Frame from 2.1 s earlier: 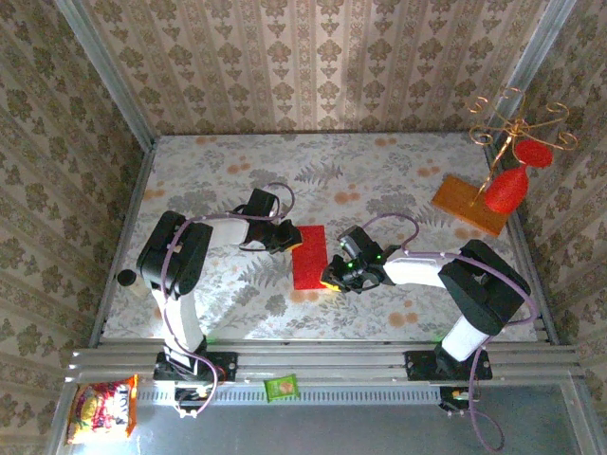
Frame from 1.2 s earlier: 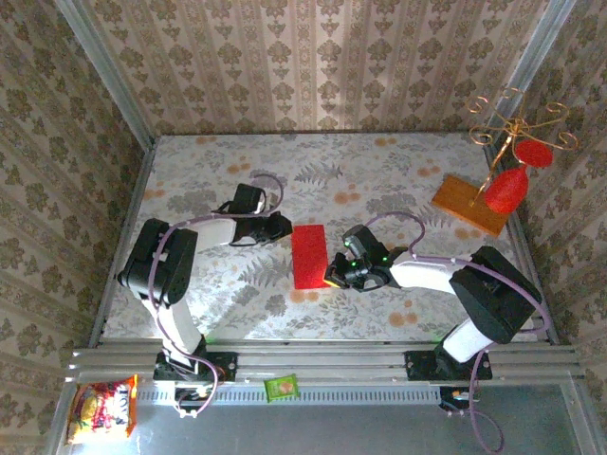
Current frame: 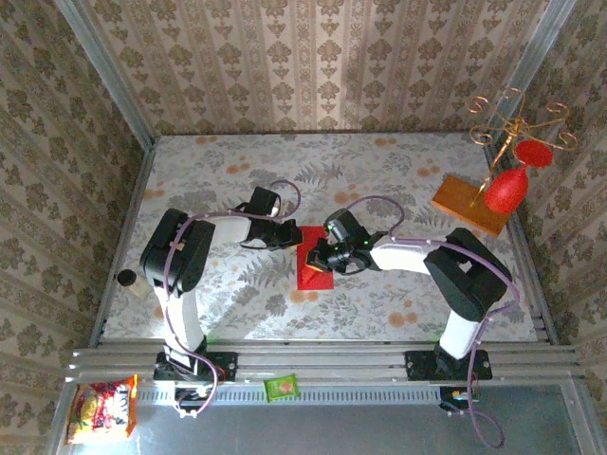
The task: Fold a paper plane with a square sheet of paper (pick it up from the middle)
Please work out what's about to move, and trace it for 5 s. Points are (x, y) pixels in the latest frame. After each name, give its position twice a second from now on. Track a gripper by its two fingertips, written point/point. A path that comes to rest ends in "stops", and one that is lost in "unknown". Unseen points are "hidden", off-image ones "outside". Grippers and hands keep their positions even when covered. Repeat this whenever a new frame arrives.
robot's left gripper: (302, 242)/(303, 242) (302, 242)/(303, 242) (302, 242)/(303, 242) (302, 242)/(303, 242) (302, 242)/(303, 242) (302, 242)/(303, 242) (302, 242)/(303, 242) (302, 242)/(303, 242) (296, 239)/(299, 238) (279, 241)/(281, 240) (294, 254)/(294, 254)

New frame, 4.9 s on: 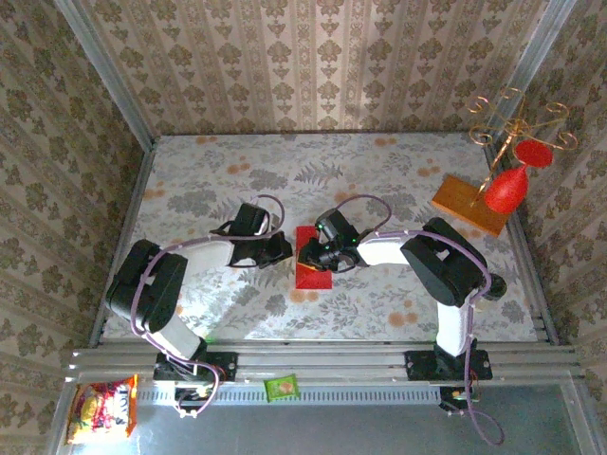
robot's left gripper: (292, 254)/(292, 254) (297, 258)/(297, 258) (299, 258)/(299, 258) (297, 260)/(297, 260) (297, 260)/(297, 259) (296, 259)/(297, 259) (308, 262)/(308, 262) (310, 273)/(310, 273) (307, 278)/(307, 278) (303, 279)/(304, 279) (297, 280)/(297, 280)
robot's right gripper: (301, 259)/(306, 261) (304, 261)/(305, 261) (304, 261)/(305, 261) (305, 260)/(307, 261) (314, 256)/(315, 256) stops

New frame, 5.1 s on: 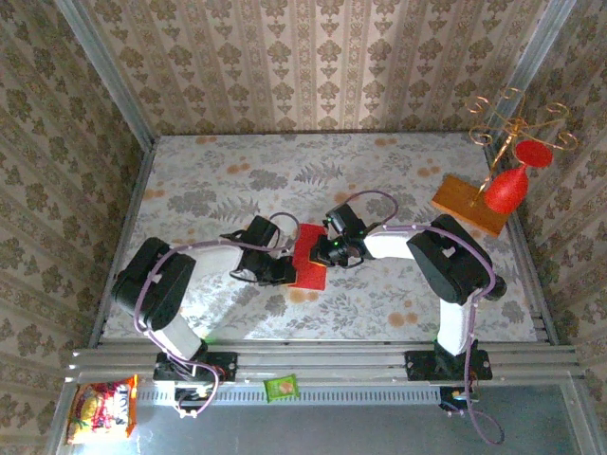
robot's left gripper: (295, 281)/(295, 281) (291, 272)/(291, 272) (297, 274)/(297, 274) (296, 274)/(297, 274) (296, 274)/(297, 274) (296, 274)/(297, 274) (295, 275)/(295, 275) (297, 275)/(297, 275) (299, 273)/(299, 273) (305, 265)/(305, 265) (308, 271)/(308, 271)
robot's right gripper: (314, 259)/(315, 260) (313, 259)/(314, 259) (312, 258)/(314, 258) (314, 252)/(316, 252) (309, 266)/(309, 266) (303, 267)/(303, 268) (312, 260)/(313, 260) (338, 241)/(338, 241) (316, 260)/(316, 260) stops

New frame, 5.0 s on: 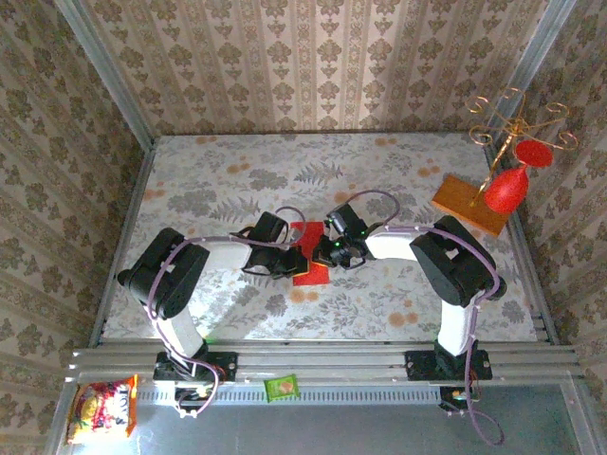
robot's left gripper: (308, 271)/(308, 271) (288, 286)/(289, 286) (301, 252)/(306, 251) (294, 250)/(299, 249) (296, 242)/(299, 241) (302, 252)/(303, 251) (300, 253)/(301, 253) (300, 253)/(301, 253) (300, 253)/(301, 253) (300, 253)/(301, 252) (274, 236)/(286, 227)
robot's right gripper: (315, 259)/(316, 259) (316, 259)/(317, 259) (320, 243)/(329, 248) (325, 246)/(335, 253) (324, 248)/(334, 255) (322, 247)/(331, 254) (318, 247)/(326, 252) (319, 248)/(327, 254) (314, 250)/(321, 255) (311, 249)/(315, 252) (311, 236)/(312, 237)

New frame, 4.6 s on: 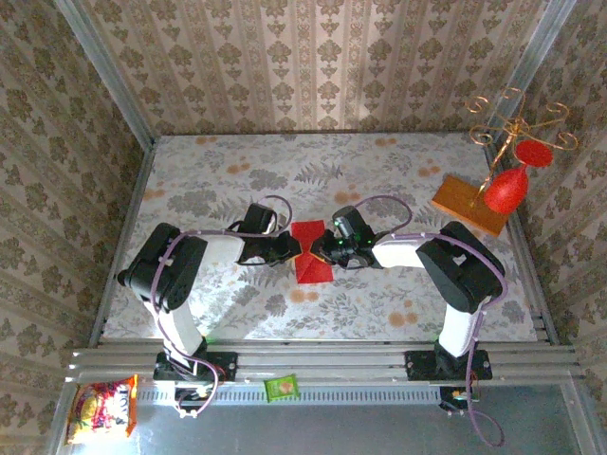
red folded paper: (311, 251) (307, 239) (303, 227) (299, 215) (301, 213) (300, 213) (290, 214) (263, 230) (274, 246) stops
robot's left gripper: (299, 253)/(301, 252) (269, 232)/(285, 221) (285, 230)/(298, 217) (291, 223)/(299, 214) (292, 219)/(297, 215) (293, 217)/(294, 216) (281, 219)/(281, 218) (264, 220)/(265, 220) (280, 245)/(289, 250) (253, 226)/(279, 227) (226, 237)/(255, 227)
robot's right gripper: (312, 250)/(315, 252) (309, 228)/(311, 229) (303, 214)/(305, 215) (305, 209)/(306, 210) (309, 212)/(311, 214) (309, 211)/(311, 214) (318, 210)/(330, 221) (350, 218)/(367, 230) (372, 217)/(390, 230) (341, 232)/(352, 238) (275, 249)/(281, 250)

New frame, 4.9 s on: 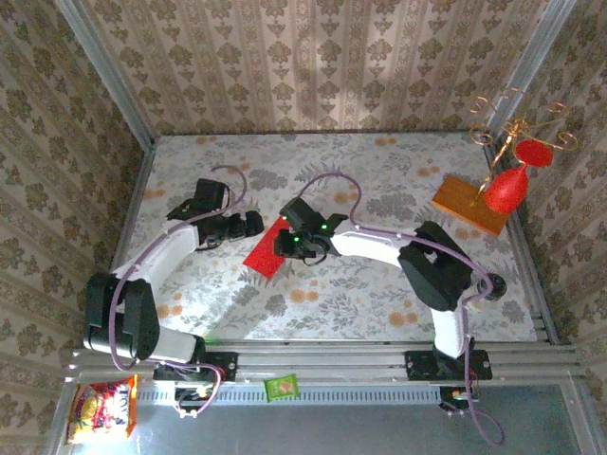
red folded paper: (275, 247) (289, 250) (303, 253) (311, 255) (307, 253) (304, 251) stops
robot's left gripper: (228, 235)/(258, 227) (227, 237)/(256, 226) (233, 239)/(260, 228) (250, 250)/(274, 238) (270, 256)/(283, 248) (282, 273)/(291, 269) (287, 270)/(293, 267) (290, 261)/(294, 257) (290, 258)/(294, 255) (293, 255)/(294, 254) (294, 251)/(294, 251)
robot's right gripper: (280, 248)/(286, 248) (275, 257)/(283, 257) (308, 266)/(317, 264) (315, 250)/(326, 252) (313, 253)/(323, 255) (312, 253)/(320, 253) (312, 253)/(319, 253) (312, 253)/(319, 254) (311, 253)/(319, 254) (309, 252)/(317, 253) (313, 237)/(336, 235)

